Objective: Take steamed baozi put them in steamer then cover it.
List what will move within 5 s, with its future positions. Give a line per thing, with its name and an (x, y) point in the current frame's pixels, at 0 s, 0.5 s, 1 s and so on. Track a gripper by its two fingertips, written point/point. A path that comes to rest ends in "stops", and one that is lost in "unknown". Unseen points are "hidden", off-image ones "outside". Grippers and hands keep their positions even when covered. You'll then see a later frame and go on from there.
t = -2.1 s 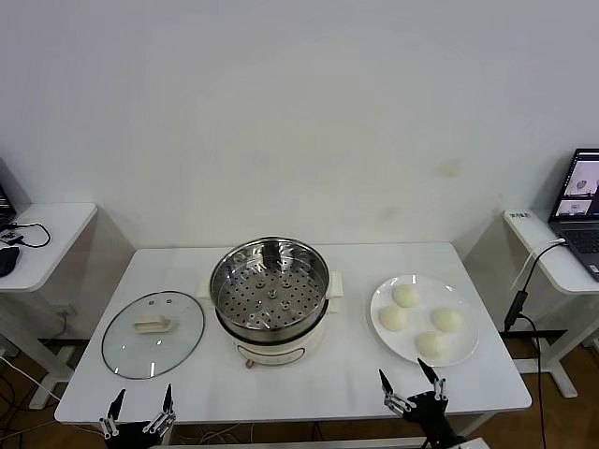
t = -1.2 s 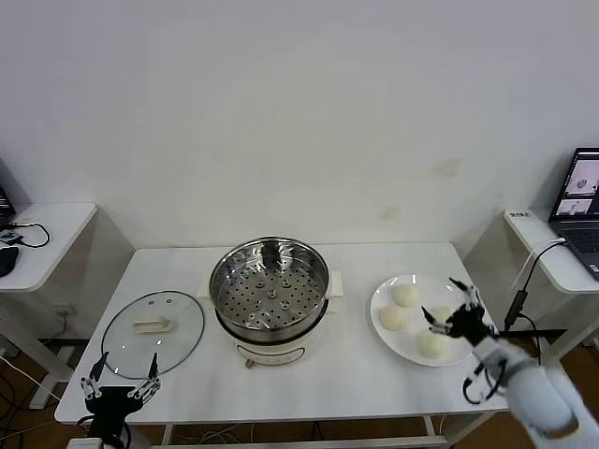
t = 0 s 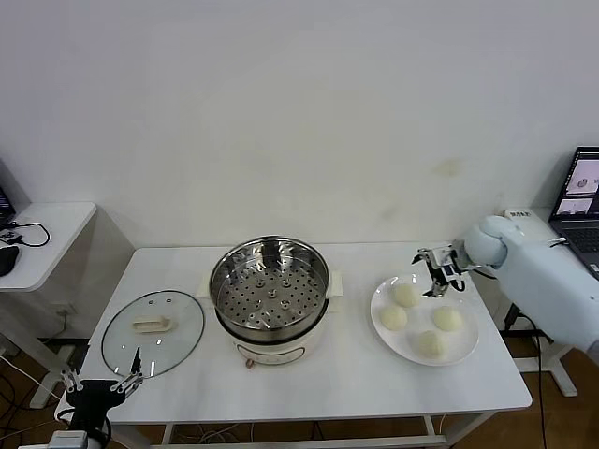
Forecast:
white steamed baozi: (405, 296) (405, 296) (405, 296) (406, 282) (406, 269) (395, 257) (339, 251) (283, 245) (268, 255) (269, 264) (270, 264)
robot's left gripper: (91, 347)/(140, 349) (89, 348)/(138, 351) (89, 350)/(138, 353) (89, 351)/(138, 353) (91, 350)/(140, 353) (96, 346)/(144, 350) (94, 340)/(142, 344) (88, 335)/(136, 338) stops
robot's right gripper: (415, 265)/(424, 295) (412, 279)/(421, 308) (406, 280)/(415, 308) (403, 286)/(410, 307) (408, 282)/(413, 301) (398, 238)/(404, 259) (330, 203)/(339, 226) (268, 228)/(284, 247) (258, 251)/(278, 265) (260, 259)/(281, 269) (261, 246)/(289, 262)

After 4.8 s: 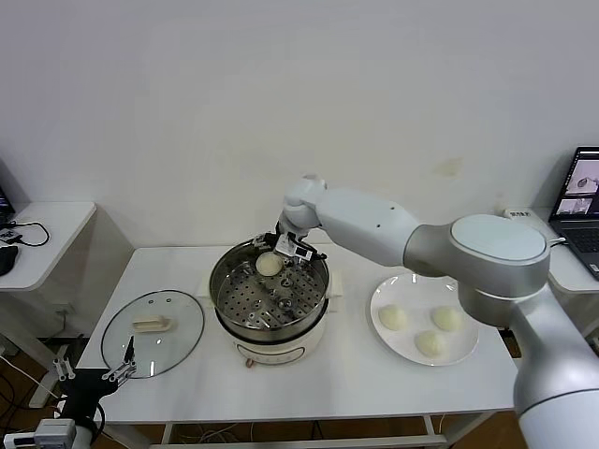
white steamed baozi: (393, 317) (393, 317) (393, 317) (393, 317) (393, 317) (393, 316) (393, 307) (392, 282) (335, 253) (278, 252) (247, 274)
robot's left gripper: (85, 335)/(134, 337) (82, 330)/(132, 333) (85, 326)/(135, 330) (86, 329)/(135, 333) (83, 333)/(132, 338) (82, 334)/(131, 338) (82, 334)/(131, 337) (87, 329)/(135, 333) (87, 325)/(136, 330) (80, 323)/(130, 327) (81, 324)/(131, 327)
robot's right gripper: (258, 253)/(287, 267) (278, 224)/(303, 248) (354, 231)/(367, 264) (394, 275)/(402, 308) (393, 299)/(400, 330) (390, 302)/(395, 331) (393, 304)/(397, 326) (394, 271)/(397, 294) (354, 225)/(356, 251) (277, 240)/(278, 265) (247, 264)/(247, 289)

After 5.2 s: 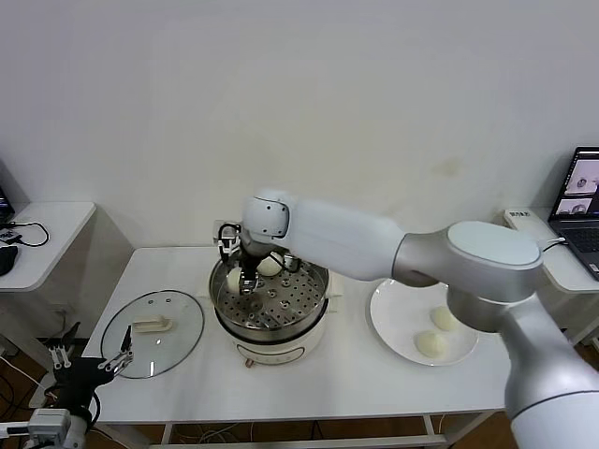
white steamed baozi: (431, 343) (431, 343) (431, 343) (431, 343) (431, 343) (431, 343) (431, 343) (432, 337) (433, 331) (422, 319) (365, 281)
robot's left gripper: (81, 324)/(131, 327) (83, 323)/(133, 327) (81, 321)/(132, 325) (89, 321)/(139, 326) (94, 328)/(143, 333) (96, 334)/(145, 339) (93, 338)/(142, 342) (92, 339)/(141, 342) (92, 339)/(141, 342) (93, 336)/(141, 339) (92, 331)/(141, 335)
robot's right gripper: (243, 268)/(243, 293) (244, 270)/(243, 298) (253, 255)/(254, 287) (327, 238)/(336, 272) (408, 270)/(420, 304) (441, 312)/(454, 346) (439, 326)/(450, 359) (426, 329)/(435, 358) (430, 330)/(435, 353) (426, 309)/(432, 331) (387, 241)/(392, 264)

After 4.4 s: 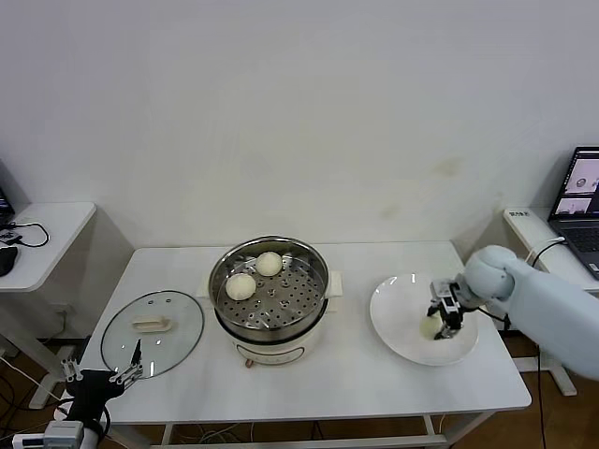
white steamed baozi: (433, 326) (377, 288) (320, 250) (290, 269) (267, 302) (263, 312) stops
robot's left gripper: (92, 337)/(141, 341) (92, 331)/(141, 335) (86, 332)/(136, 335) (76, 335)/(127, 337) (73, 336)/(124, 337) (72, 337)/(123, 337) (72, 335)/(123, 335) (74, 327)/(125, 329) (85, 327)/(135, 331) (87, 334)/(136, 338) (84, 337)/(133, 340)
robot's right gripper: (430, 319)/(435, 340) (398, 254)/(402, 277) (324, 224)/(332, 247) (267, 266)/(283, 286) (252, 299)/(273, 313) (250, 307)/(275, 318) (251, 284)/(285, 300) (295, 243)/(321, 270) (389, 252)/(404, 284) (440, 287)/(449, 320) (448, 300)/(456, 331)

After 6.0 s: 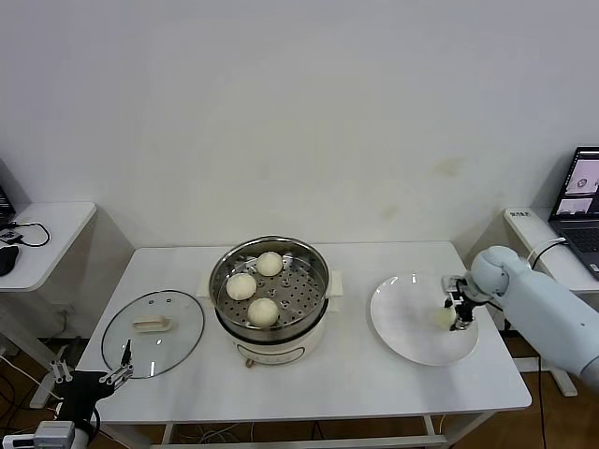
white steamed baozi: (447, 318) (432, 285) (388, 248) (325, 239) (294, 267) (295, 283) stops
robot's left gripper: (81, 338)/(131, 341) (83, 334)/(132, 337) (83, 329)/(132, 333) (77, 328)/(128, 332) (73, 329)/(125, 332) (72, 328)/(124, 331) (73, 328)/(125, 331) (77, 323)/(129, 327) (84, 322)/(135, 326) (89, 317)/(139, 323) (95, 309)/(134, 327)
robot's right gripper: (447, 310)/(451, 331) (442, 288)/(446, 308) (396, 234)/(401, 256) (325, 225)/(330, 249) (295, 255)/(298, 279) (297, 272)/(299, 295) (298, 269)/(300, 298) (301, 251)/(300, 285) (307, 222)/(297, 257) (346, 202)/(318, 231) (429, 250)/(390, 262)

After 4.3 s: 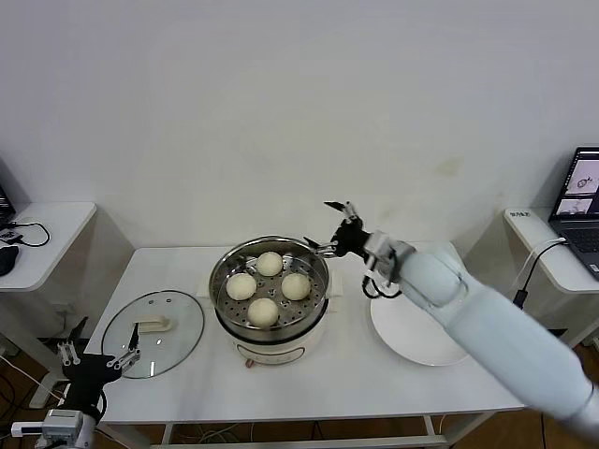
robot's left gripper: (89, 319)/(139, 324) (88, 313)/(135, 324) (118, 312)/(139, 335) (132, 309)/(140, 333) (143, 305)/(146, 328) (143, 299)/(145, 323) (142, 293)/(144, 317) (142, 291)/(145, 316) (145, 289)/(148, 314) (148, 285)/(152, 310) (148, 288)/(152, 310)
robot's right gripper: (323, 203)/(303, 236) (394, 225)/(358, 244) (474, 281)/(431, 286) (510, 311)/(463, 309) (523, 323)/(474, 320) (523, 330)/(475, 326) (518, 333)/(471, 329) (515, 336)/(468, 332) (510, 337)/(464, 333) stops

